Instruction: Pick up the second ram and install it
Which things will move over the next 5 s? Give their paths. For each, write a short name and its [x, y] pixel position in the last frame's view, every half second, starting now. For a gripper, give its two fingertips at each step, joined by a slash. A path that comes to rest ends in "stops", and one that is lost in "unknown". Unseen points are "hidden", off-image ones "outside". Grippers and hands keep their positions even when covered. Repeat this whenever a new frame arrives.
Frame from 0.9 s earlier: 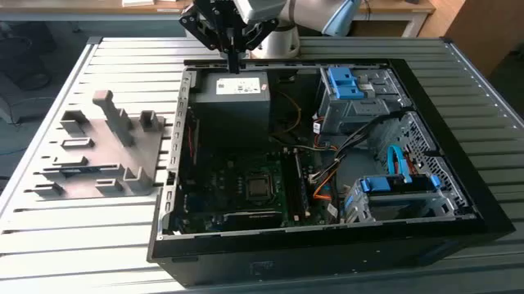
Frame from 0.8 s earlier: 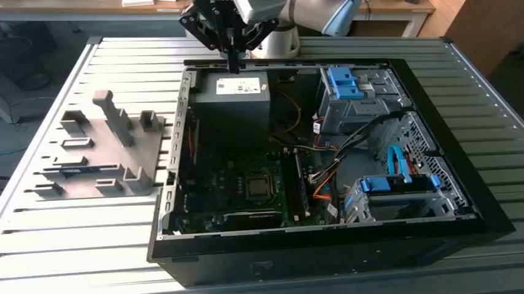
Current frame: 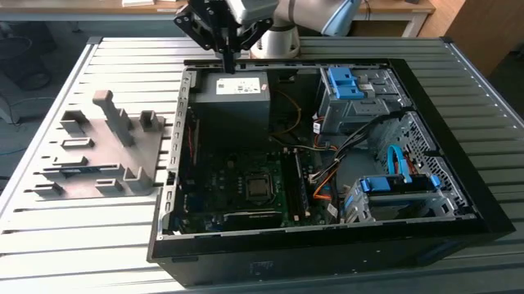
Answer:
gripper: [231, 70]/[230, 70] [216, 70]/[216, 70] [201, 70]/[201, 70] [186, 71]/[186, 71] [170, 71]/[170, 71] [155, 72]/[155, 72] [140, 72]/[140, 72] [125, 72]/[125, 72] [109, 73]/[109, 73] [94, 73]/[94, 73] [79, 74]/[79, 74]

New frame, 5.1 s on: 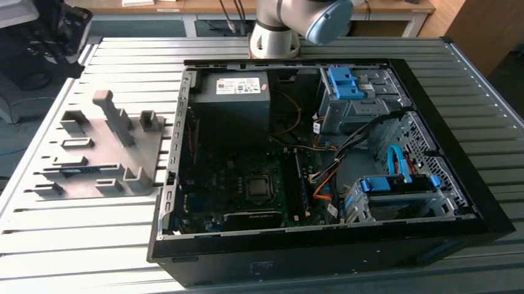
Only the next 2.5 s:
gripper: [76, 74]/[76, 74] [61, 75]/[61, 75] [47, 75]/[47, 75] [34, 76]/[34, 76] [22, 77]/[22, 77] [11, 78]/[11, 78]

